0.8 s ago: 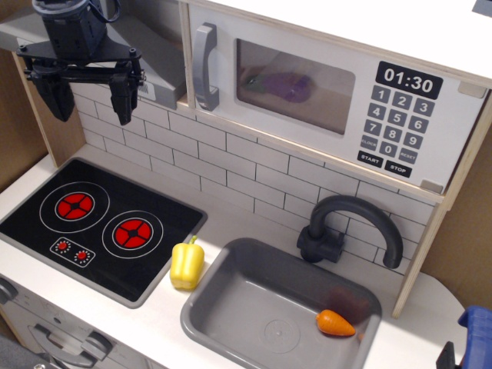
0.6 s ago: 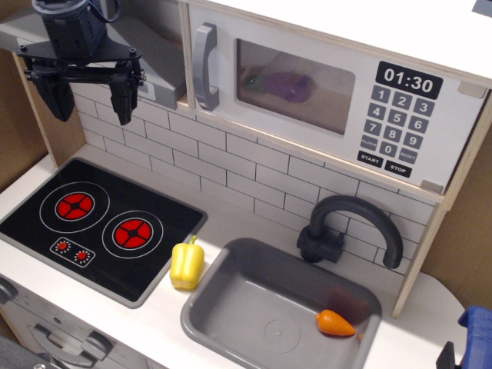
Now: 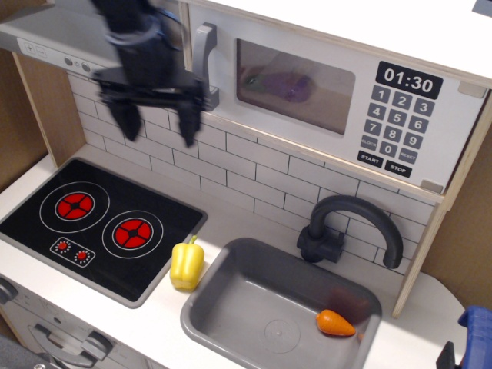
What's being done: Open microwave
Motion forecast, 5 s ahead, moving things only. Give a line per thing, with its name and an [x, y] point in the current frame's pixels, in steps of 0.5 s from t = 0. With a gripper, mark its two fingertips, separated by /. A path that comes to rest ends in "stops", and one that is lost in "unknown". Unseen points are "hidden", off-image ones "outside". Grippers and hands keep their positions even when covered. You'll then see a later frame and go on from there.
white microwave door: [324, 98] [324, 98] [324, 98] [324, 99] [323, 101] [319, 113] [315, 125] [314, 126] [314, 126] [334, 156] [369, 207]
black two-finger gripper: [131, 141]/[190, 146] [167, 127]/[222, 136] [179, 107]/[234, 116] [181, 94]/[231, 102] [180, 98]/[208, 103] [164, 124]/[186, 129] [100, 156]/[137, 165] [72, 139]/[124, 144] [104, 96]/[164, 90] [161, 139]/[224, 139] [225, 205]/[293, 216]

